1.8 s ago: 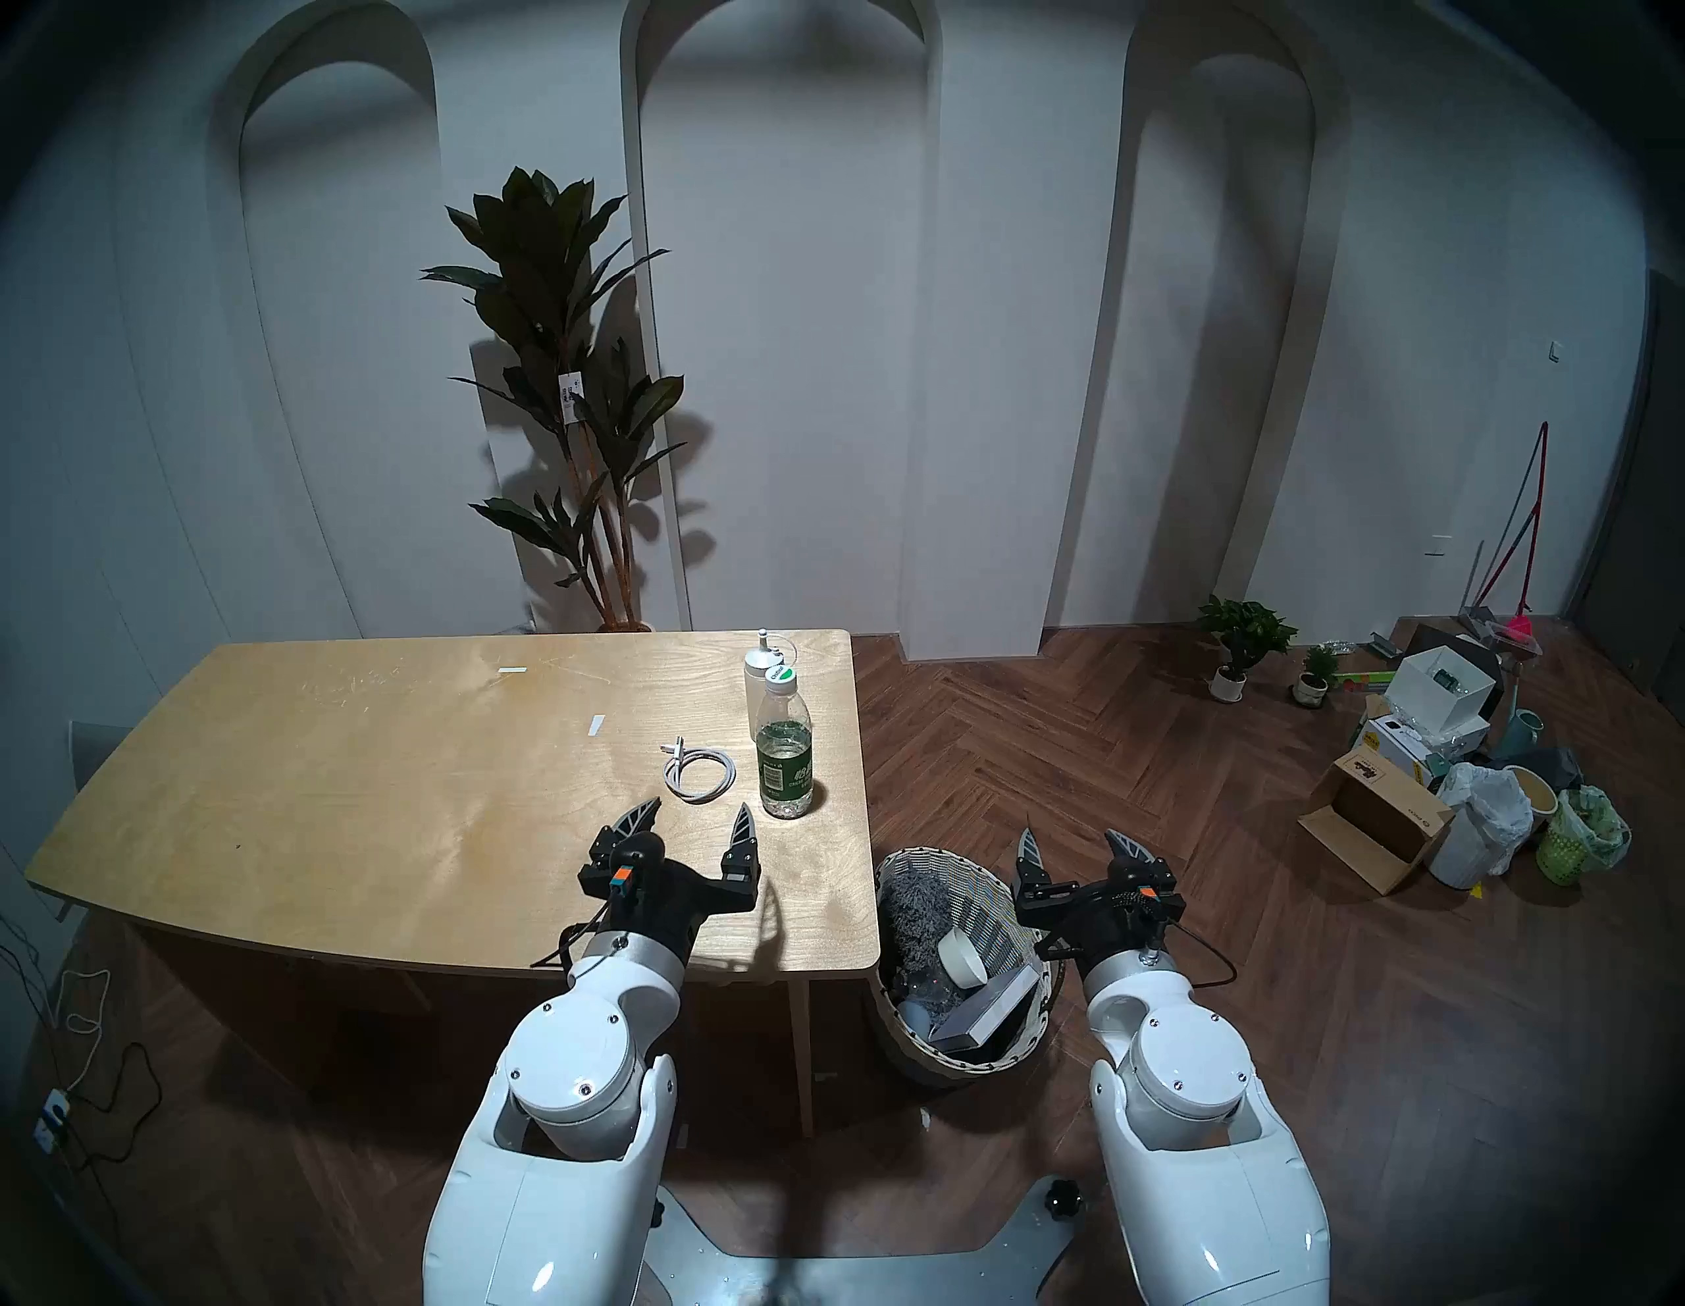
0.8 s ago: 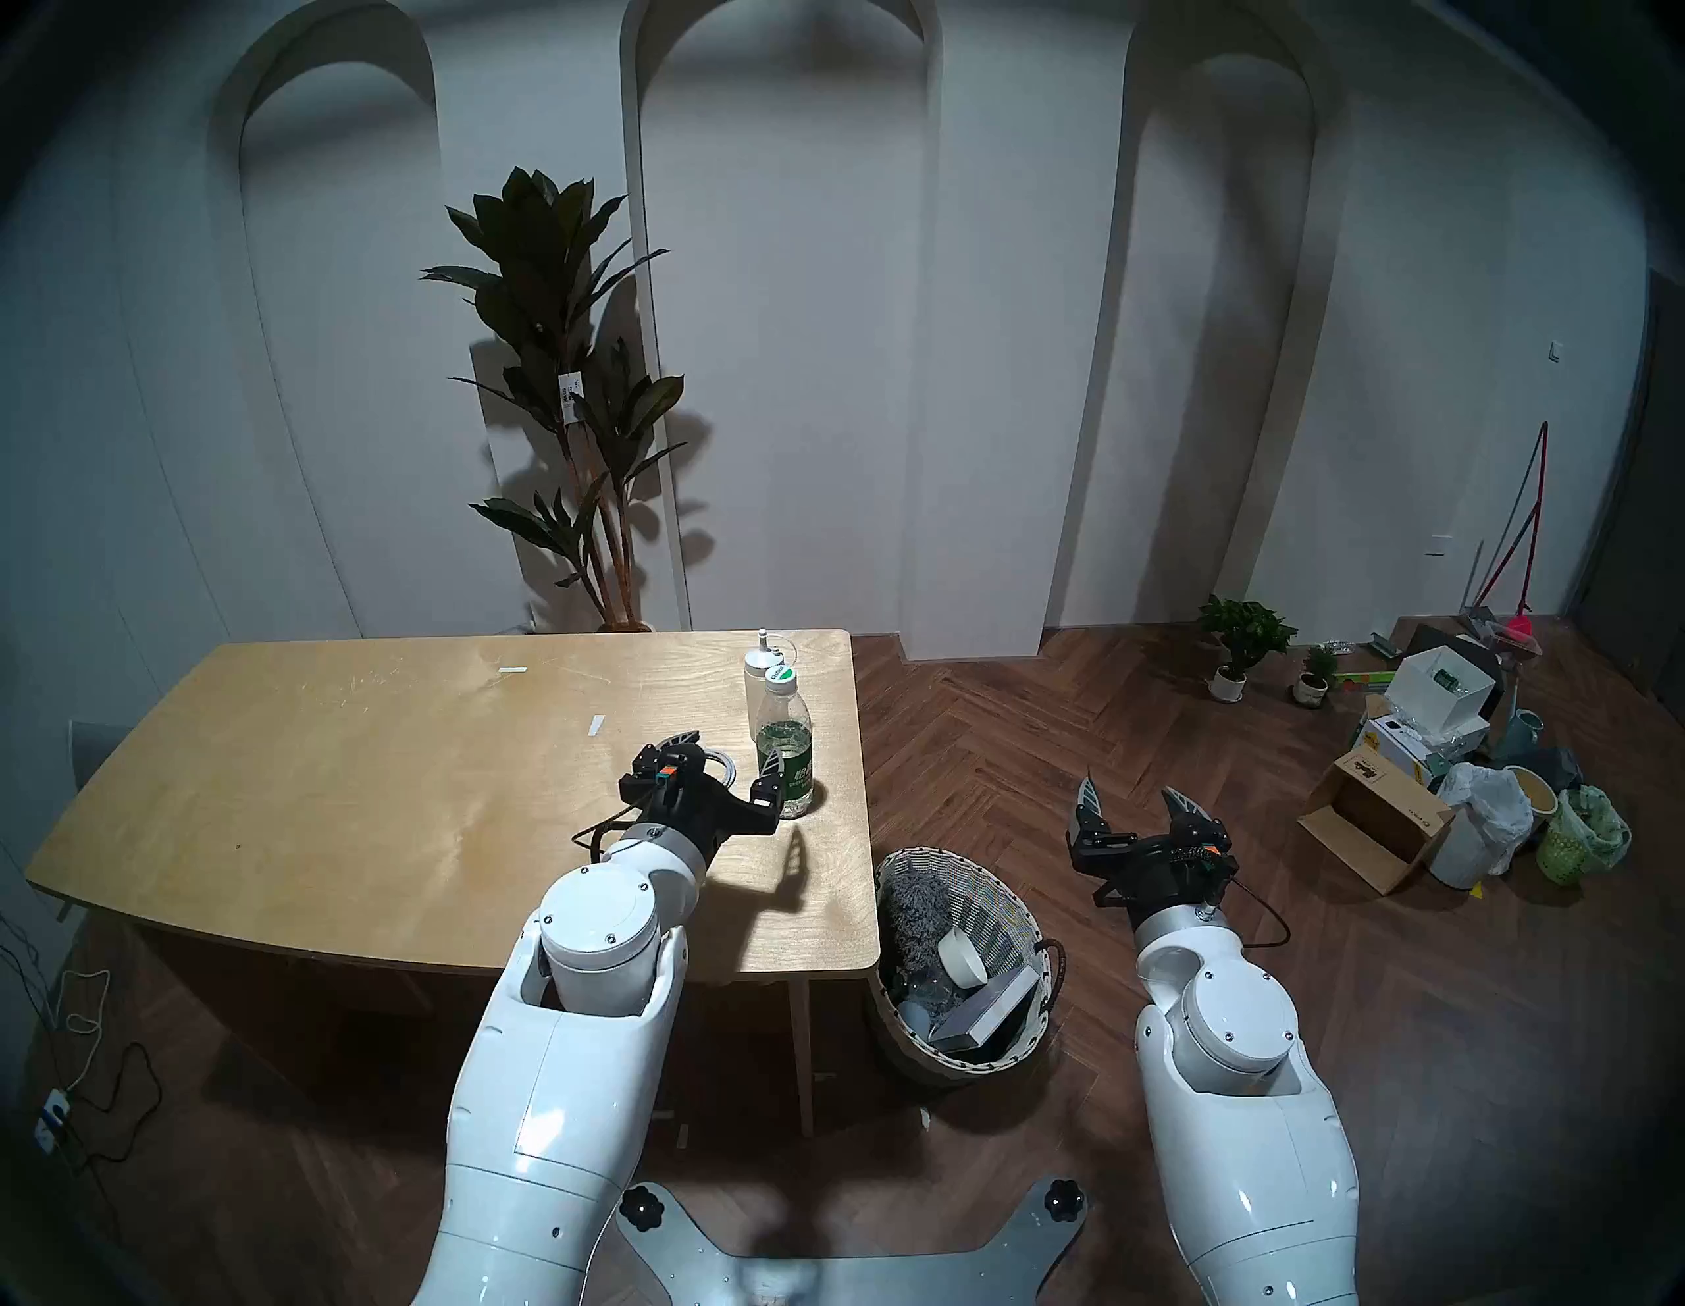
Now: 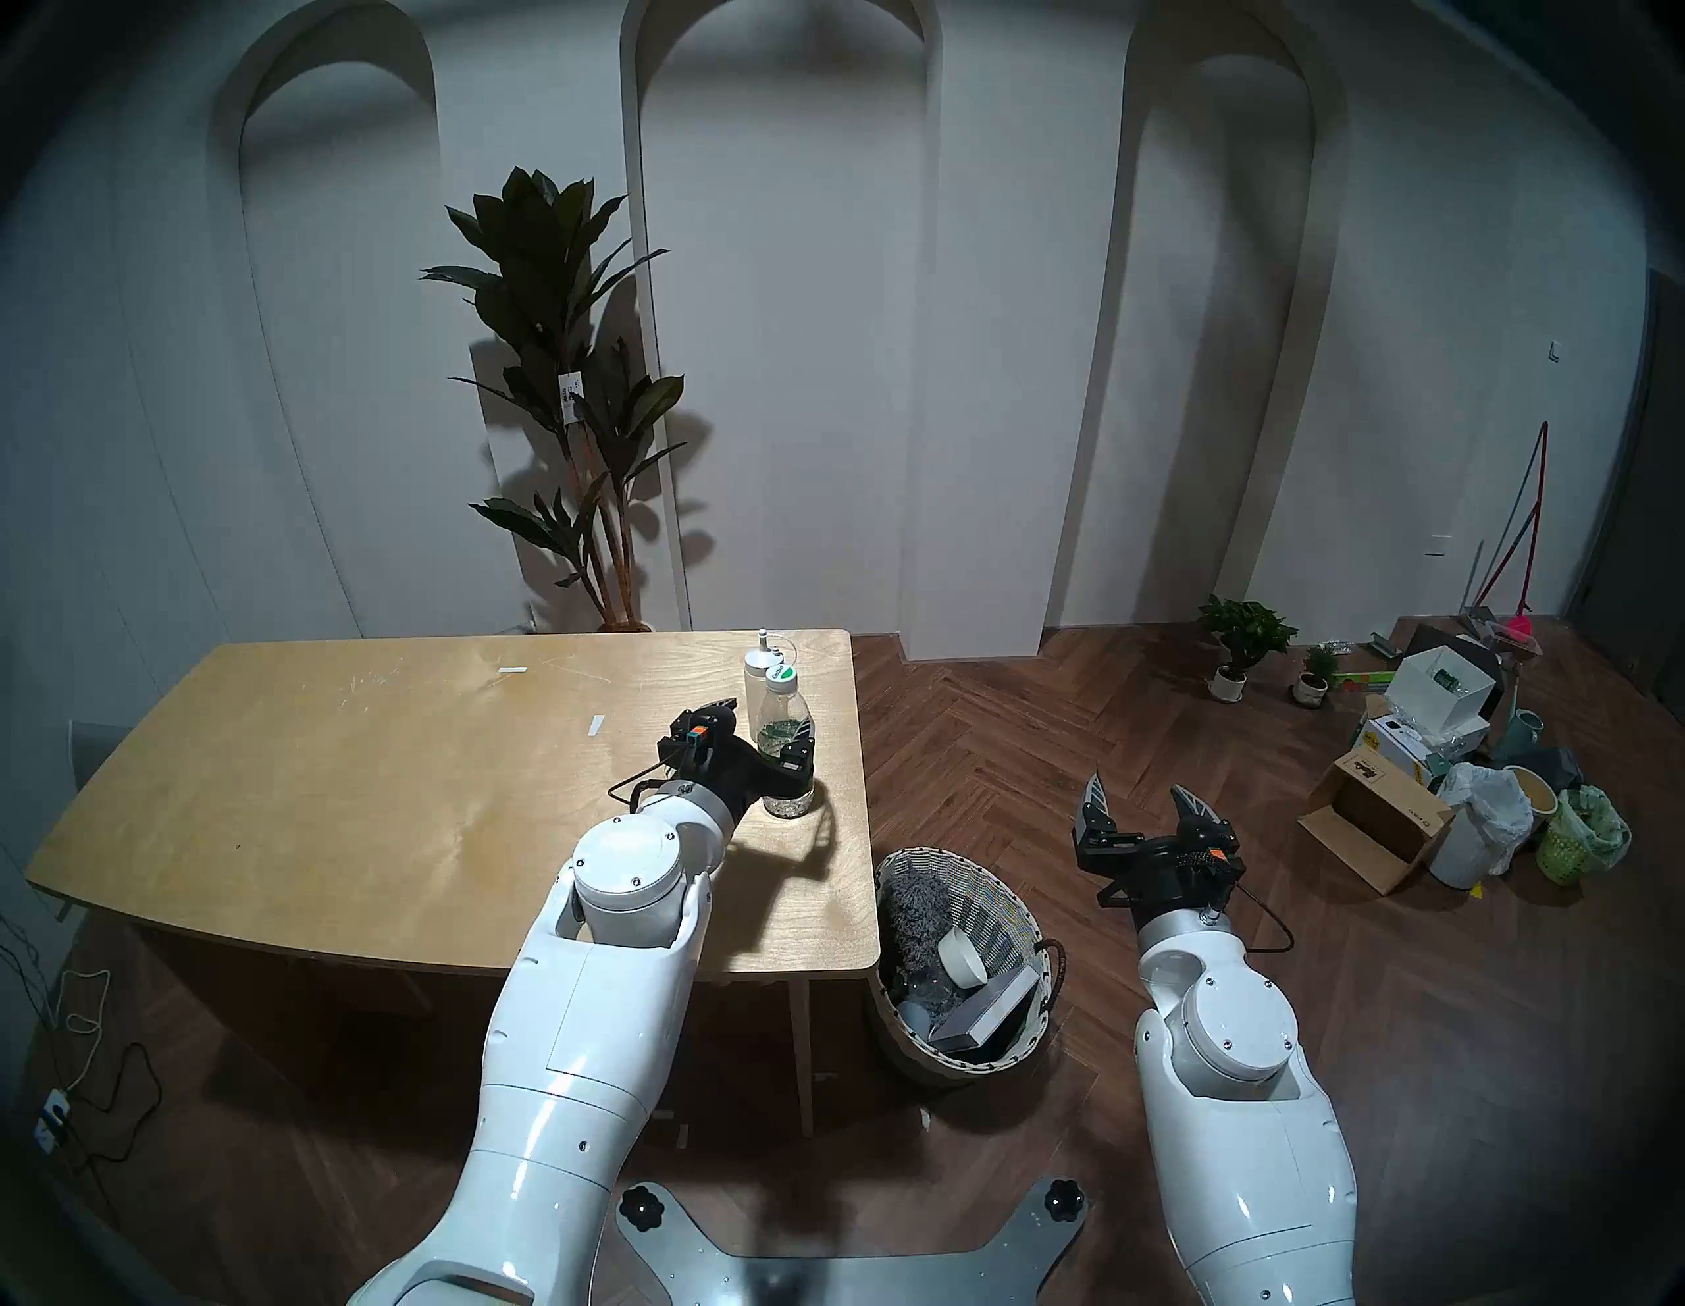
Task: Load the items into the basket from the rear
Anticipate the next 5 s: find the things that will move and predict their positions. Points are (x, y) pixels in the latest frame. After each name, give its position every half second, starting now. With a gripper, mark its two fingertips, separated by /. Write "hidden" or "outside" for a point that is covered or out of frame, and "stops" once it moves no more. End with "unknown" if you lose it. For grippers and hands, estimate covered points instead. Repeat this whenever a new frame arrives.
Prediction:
green-labeled water bottle: (785, 748) (785, 742) (785, 742) (806, 742) (880, 725) (920, 713) (941, 711) (935, 839) (922, 998) stops
robot's left gripper: (732, 703)/(800, 719) (735, 694)/(803, 709) (755, 691)/(822, 706) (790, 688)/(815, 694) (861, 665)/(885, 672) (920, 659)/(944, 666) (933, 658)/(957, 661) (952, 653)/(975, 655) (948, 638)/(1013, 644) (932, 542)/(999, 554) (863, 410)/(935, 428)
robot's right gripper: (1161, 782)/(1086, 774) (1163, 782)/(1088, 773) (1170, 782)/(1094, 772) (1176, 782)/(1099, 771) (1203, 786)/(1128, 770) (1263, 801)/(1190, 778) (1325, 817)/(1253, 791) (1357, 825)/(1286, 796) (1361, 820)/(1291, 790) (1311, 785)/(1239, 763) (1187, 743)/(1113, 735)

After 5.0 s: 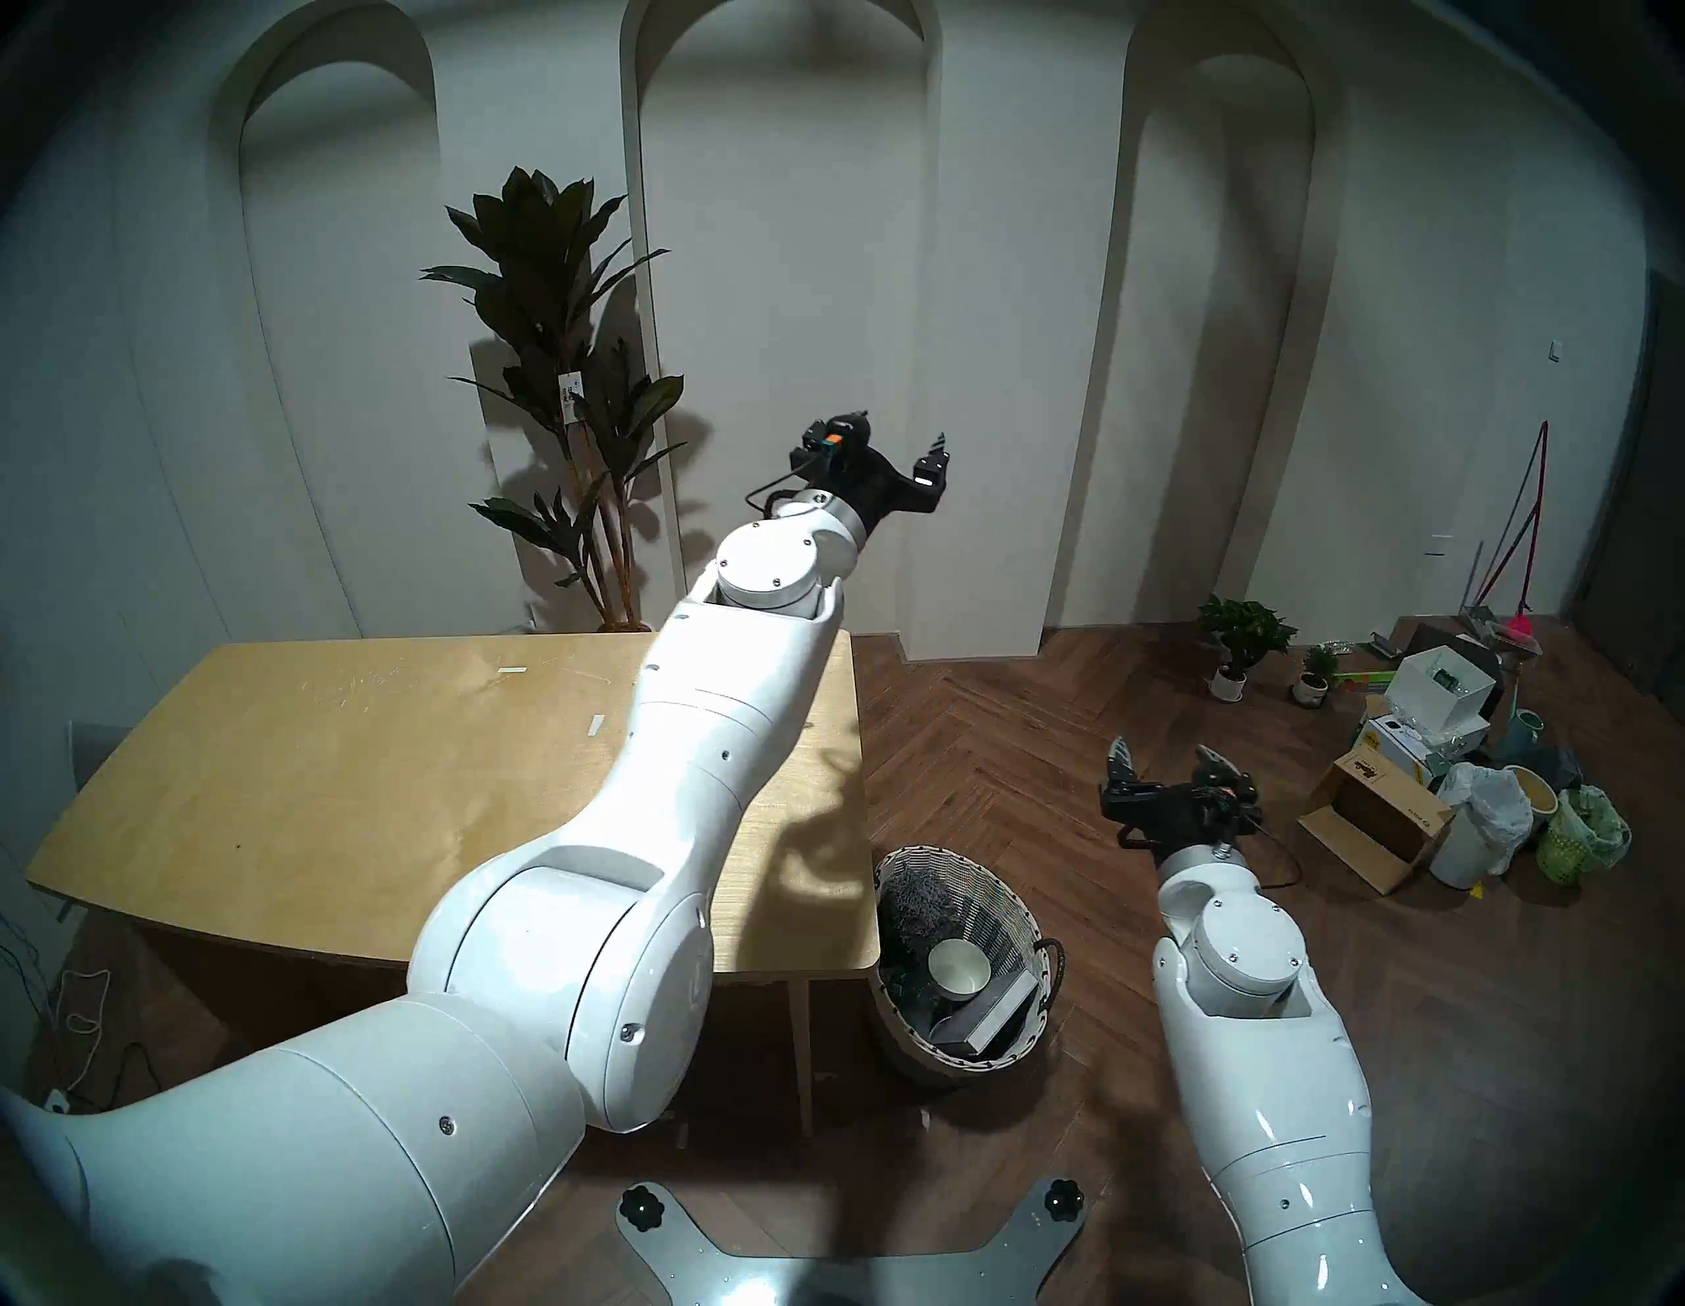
robot's left gripper: (863, 410)/(935, 428) (717, 418)/(790, 435) (592, 484)/(665, 500) (526, 527)/(600, 543) (508, 543)/(585, 562) (496, 553)/(577, 574) (487, 567)/(571, 591) (489, 593)/(575, 618) (480, 619)/(567, 641) (459, 624)/(548, 645) (437, 643)/(526, 662)
robot's right gripper: (1187, 743)/(1113, 735) (1019, 695)/(946, 698) (916, 704)/(847, 714) (865, 707)/(797, 720) (824, 717)/(759, 731) (785, 733)/(719, 750) (785, 763)/(719, 770) (780, 770)/(714, 766) (762, 762)/(696, 758) (753, 771)/(685, 768) (755, 778)/(688, 776)

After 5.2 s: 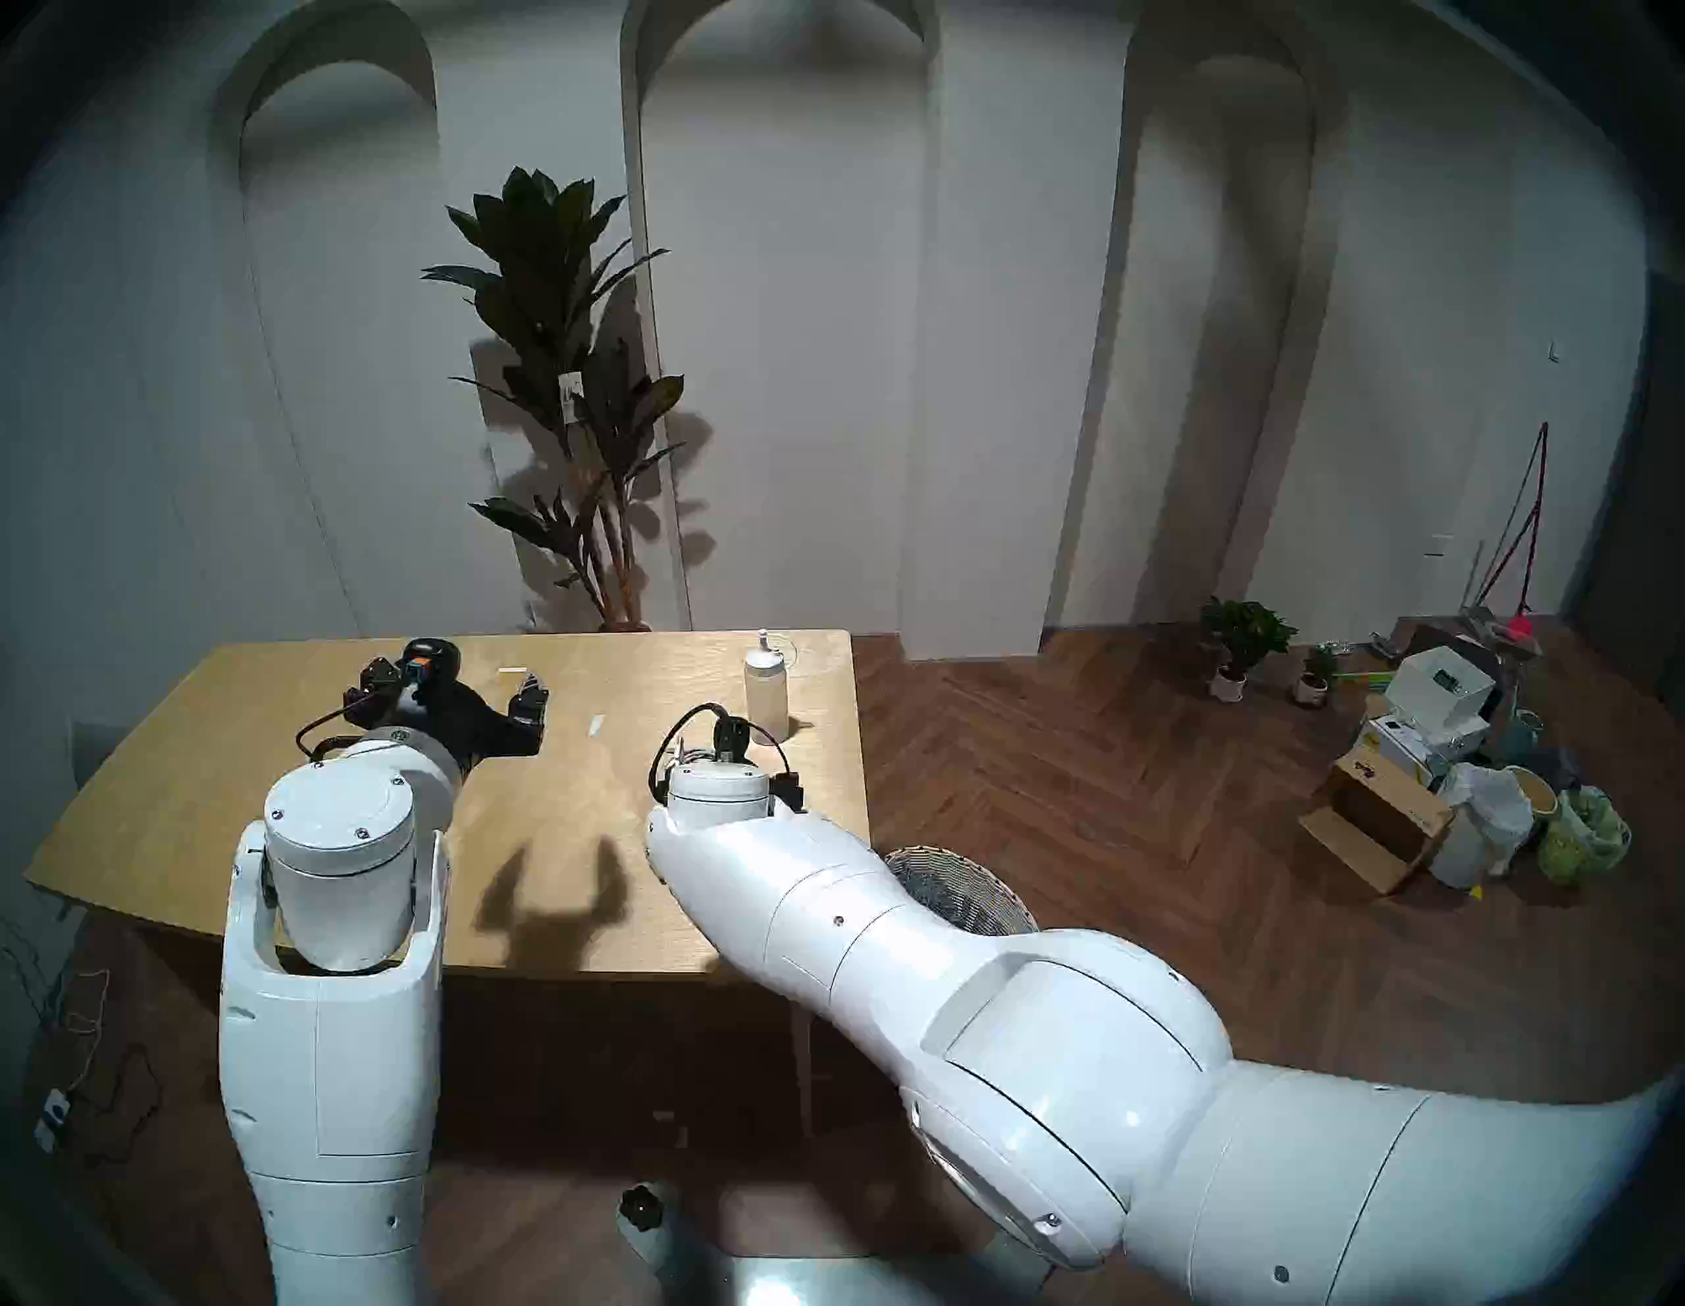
robot's left gripper: (430, 657)/(520, 675) (425, 694)/(515, 709) (441, 711)/(529, 725) (471, 723)/(557, 737) (490, 740)/(575, 754) (492, 753)/(575, 766) (480, 774)/(563, 785) (475, 791)/(557, 800) (473, 804)/(555, 812) (475, 814)/(557, 820) (480, 821)/(561, 826)
robot's right gripper: (757, 783)/(689, 780) (759, 785)/(692, 780) (757, 776)/(690, 771) (762, 780)/(696, 775) (767, 787)/(701, 783) (767, 776)/(701, 775) (765, 771)/(699, 774) (768, 779)/(702, 785) (767, 781)/(701, 789) (766, 778)/(701, 789) (744, 783)/(728, 786)

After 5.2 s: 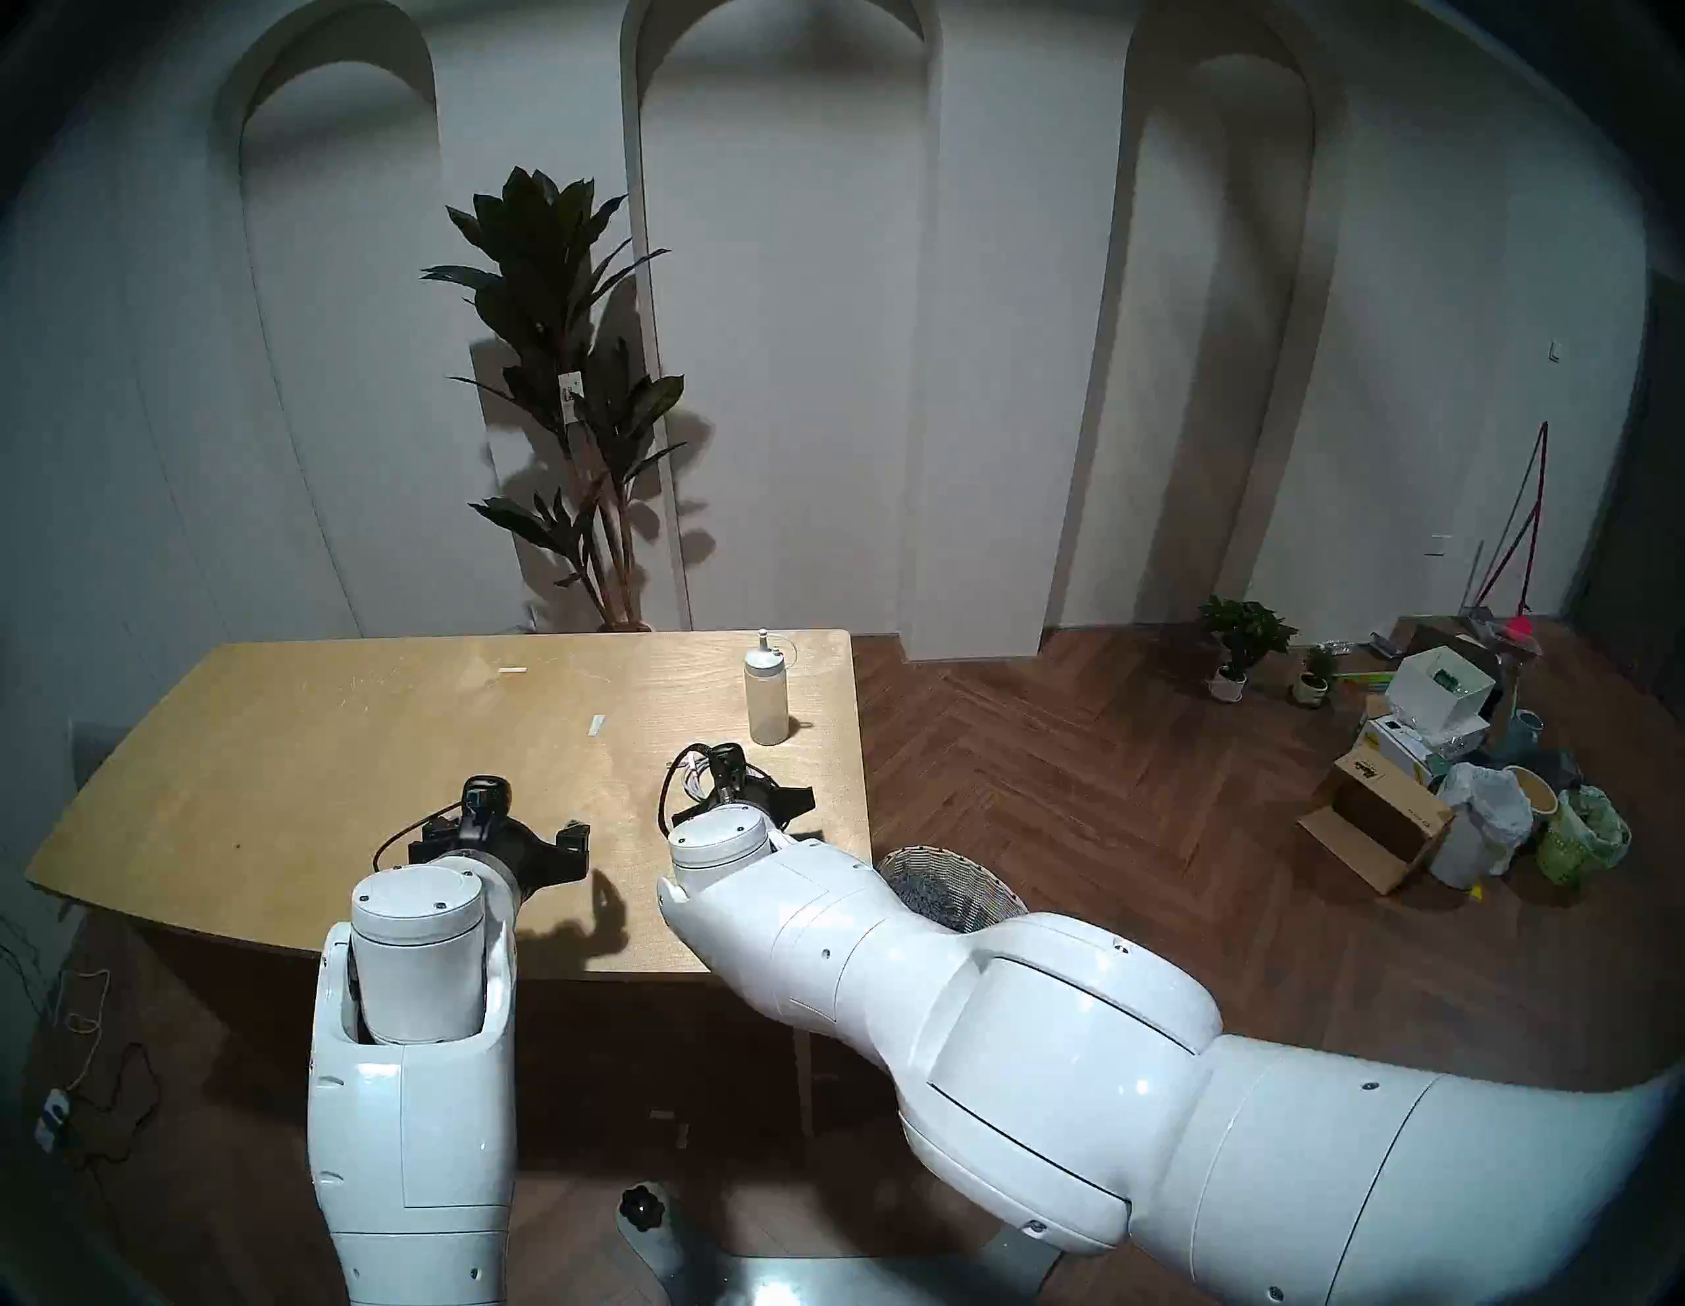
robot's left gripper: (481, 821)/(562, 826) (492, 820)/(572, 824) (497, 820)/(578, 823) (493, 823)/(573, 825) (493, 826)/(573, 829) (496, 818)/(577, 820) (503, 766)/(585, 769) (517, 727)/(602, 732) (539, 722)/(624, 726) stops
robot's right gripper: (741, 785)/(733, 786) (771, 777)/(709, 790) (771, 774)/(708, 787) (770, 762)/(708, 775) (770, 768)/(708, 782) (766, 777)/(705, 795) (759, 779)/(699, 801) (757, 781)/(698, 803) (749, 788)/(690, 810) (722, 798)/(705, 804) (714, 798)/(712, 799)

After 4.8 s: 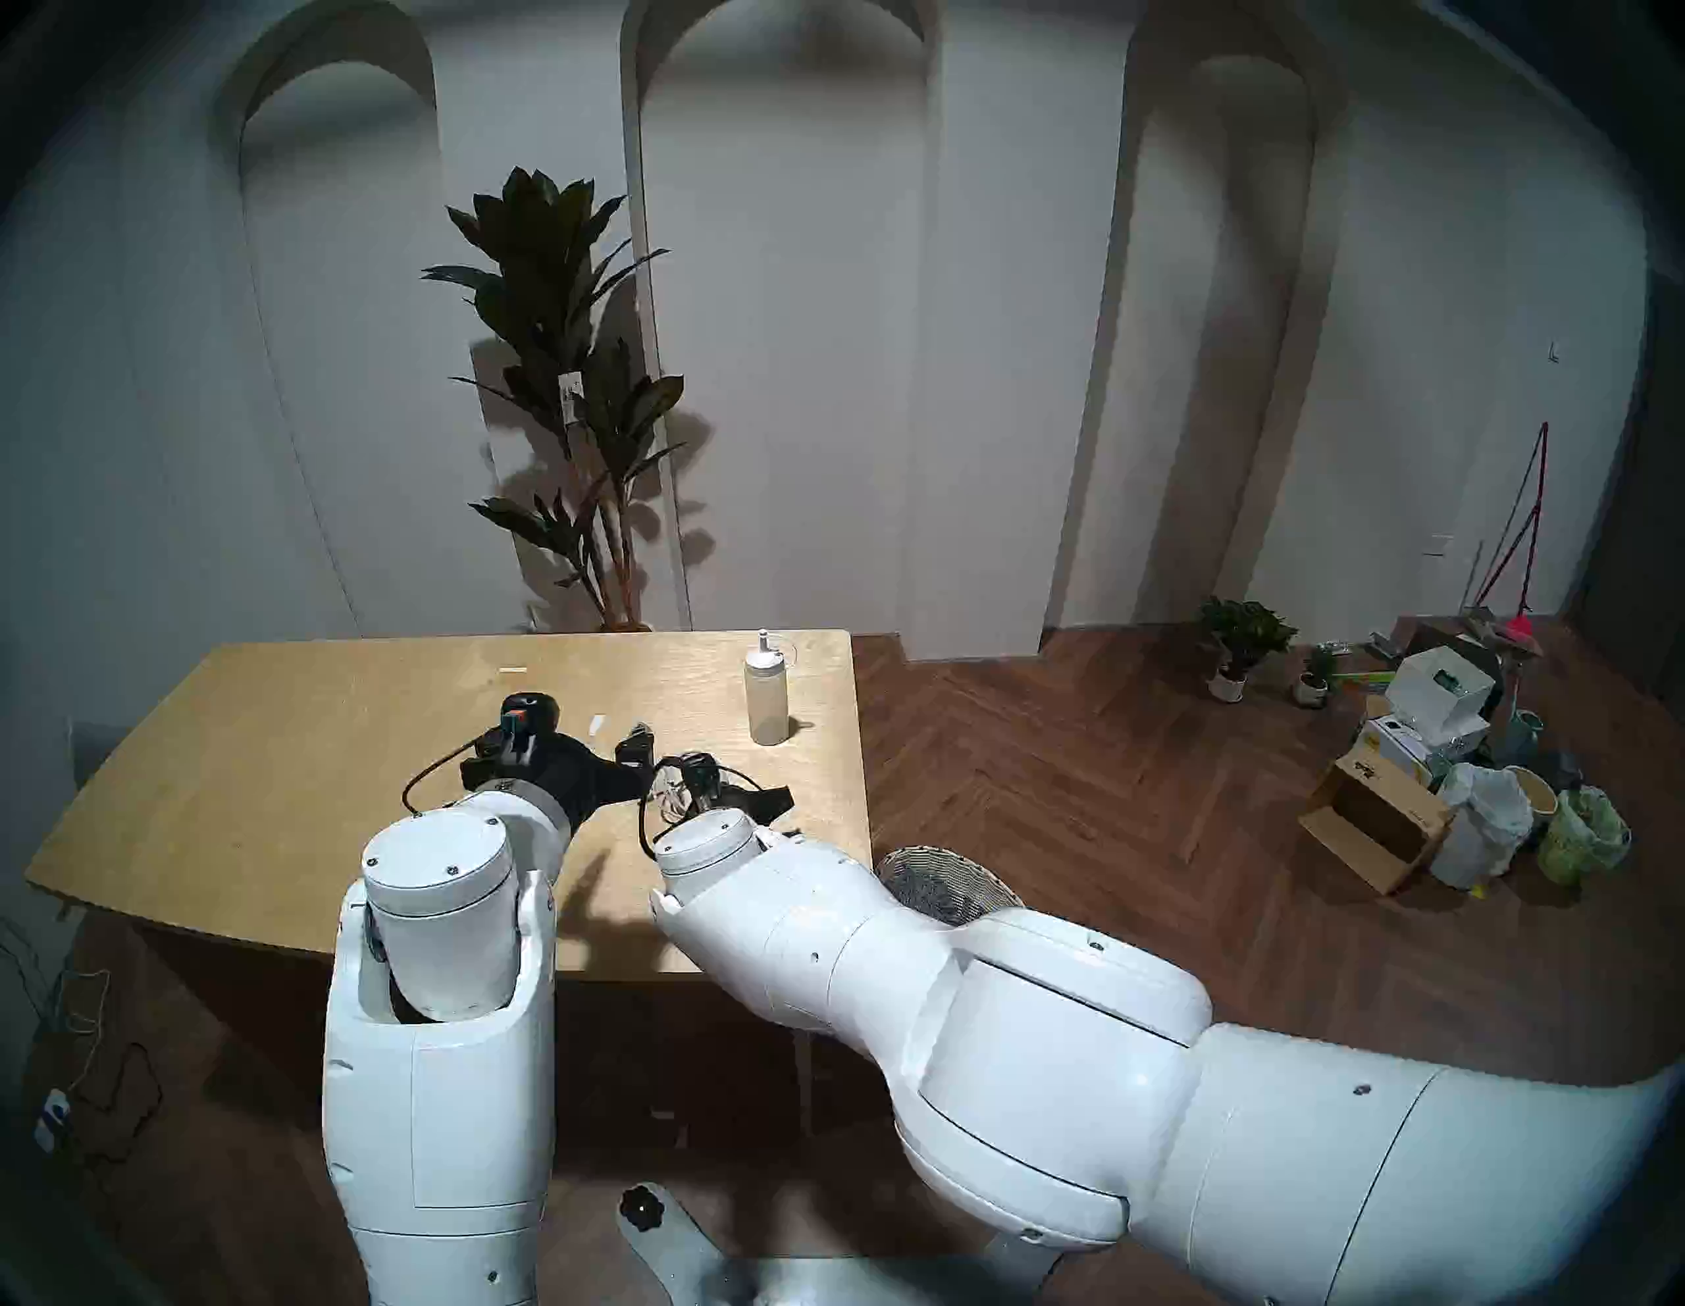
coiled grey cable: (687, 790) (692, 782) (706, 753) (671, 700) (700, 542) (900, 535) (972, 619) (974, 658) (964, 698) (979, 735) (974, 745)
robot's left gripper: (546, 724)/(631, 728) (503, 709)/(591, 712) (472, 670)/(565, 673) (407, 639)/(506, 639) (399, 632)/(498, 632) (483, 619)/(576, 626) (600, 618)/(685, 633) (647, 606)/(727, 624) (663, 584)/(742, 603) (654, 578)/(734, 595) (642, 578)/(722, 595)
robot's right gripper: (714, 800)/(712, 801) (723, 790)/(720, 791) (727, 772)/(725, 773) (703, 724)/(701, 724) (716, 570)/(713, 570) (919, 556)/(917, 555) (1004, 627)/(1002, 626) (995, 674)/(993, 674) (983, 710)/(981, 709) (1001, 745)/(999, 745) (998, 755)/(996, 755)

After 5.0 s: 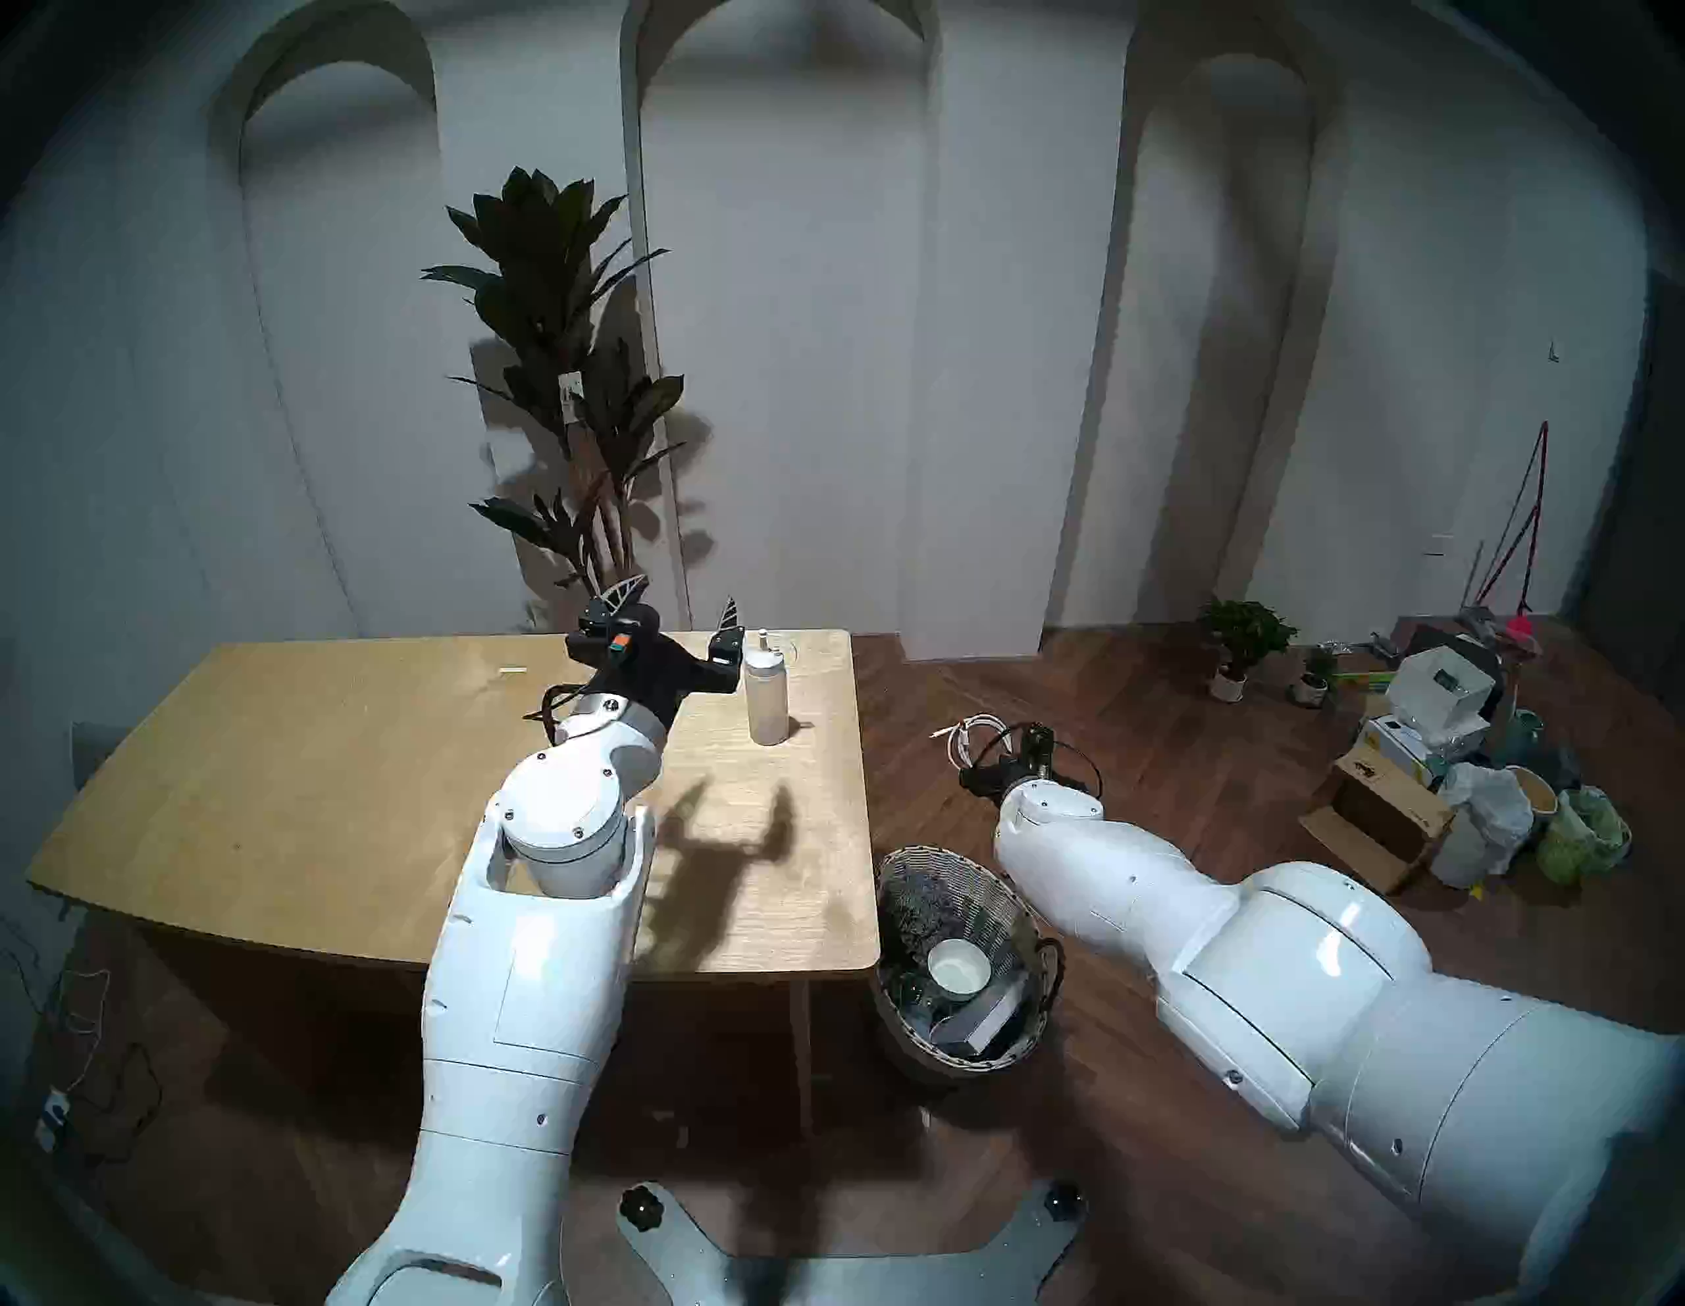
coiled grey cable: (974, 745) (967, 831) (960, 917) (956, 969) stops
robot's left gripper: (642, 578)/(722, 595) (642, 585)/(722, 600) (648, 606)/(725, 615) (672, 629)/(744, 636) (664, 643)/(730, 649) (734, 656)/(795, 667) (697, 663)/(756, 669) (706, 666)/(762, 673) (738, 669)/(793, 679) (721, 657)/(775, 668) (747, 669)/(801, 681)
robot's right gripper: (998, 755)/(996, 755) (1001, 759)/(999, 759) (1026, 746)/(969, 735) (1095, 670)/(1038, 654) (1192, 659)/(1135, 636) (1217, 652)/(1159, 629) (1211, 642)/(1152, 622) (1219, 637)/(1158, 618) (1250, 648)/(1189, 627) (1255, 651)/(1194, 630) (1264, 650)/(1202, 629)

